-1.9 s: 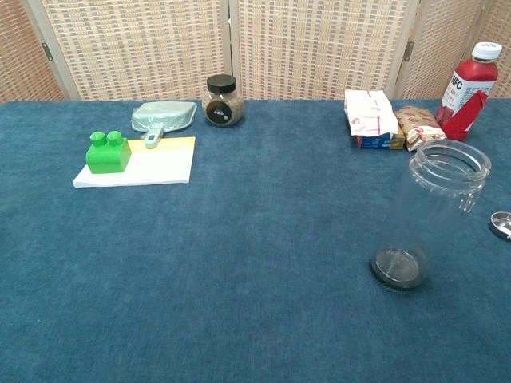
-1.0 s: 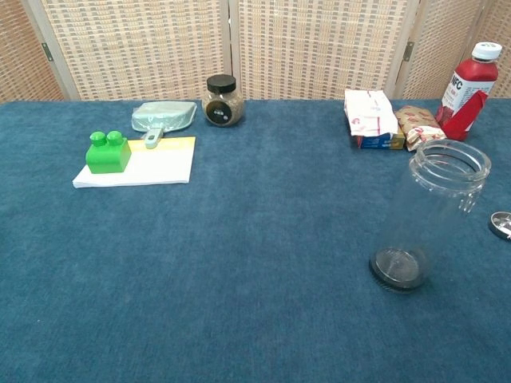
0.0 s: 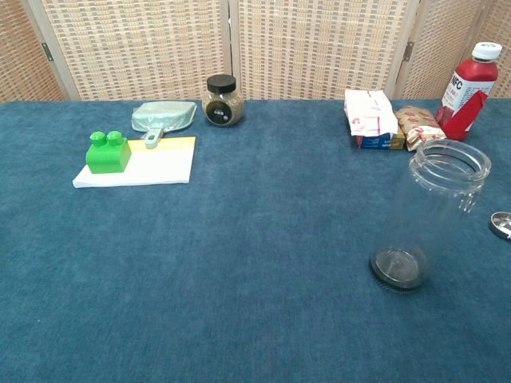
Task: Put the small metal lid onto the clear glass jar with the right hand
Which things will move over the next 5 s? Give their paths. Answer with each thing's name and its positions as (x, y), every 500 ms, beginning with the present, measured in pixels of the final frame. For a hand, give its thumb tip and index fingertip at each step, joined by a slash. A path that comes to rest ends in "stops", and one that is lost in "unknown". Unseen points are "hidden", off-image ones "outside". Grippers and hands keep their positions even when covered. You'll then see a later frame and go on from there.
small metal lid: (508, 227) (508, 227) (508, 227) (508, 227) (508, 227) (508, 227) (508, 227) (508, 227) (509, 227) (509, 219) (509, 178)
right robot hand: outside (509, 223)/(509, 215) (509, 223)/(509, 216) (509, 223)/(509, 219) (509, 223)/(509, 221) (509, 221)/(509, 218) (509, 220)/(509, 217) (509, 222)/(509, 218) (509, 221)/(509, 217) (509, 210)/(509, 206) (509, 169)/(509, 164)

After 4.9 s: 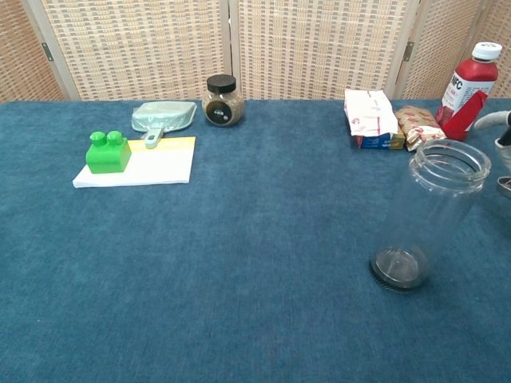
small metal lid: (509, 190) (509, 132) (467, 123) (452, 122) (443, 128) (450, 142) (466, 150) (461, 158) (453, 163) (449, 168) (449, 169)
right robot hand: (509, 180)/(509, 176) (509, 121)/(509, 116) (456, 110)/(465, 103) (442, 110)/(452, 102) (434, 117)/(445, 109) (442, 130)/(453, 122) (458, 138)/(469, 129) (459, 146)/(468, 136) (464, 151)/(445, 133) (477, 152)/(419, 118) (487, 133)/(416, 82)

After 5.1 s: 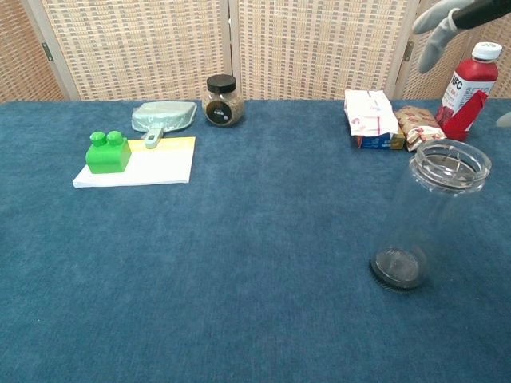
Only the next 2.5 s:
right robot hand: (497, 123)/(422, 70) (509, 150)/(472, 93) (509, 199)/(483, 144) (509, 199)/(462, 156) (509, 193)/(451, 153) outside

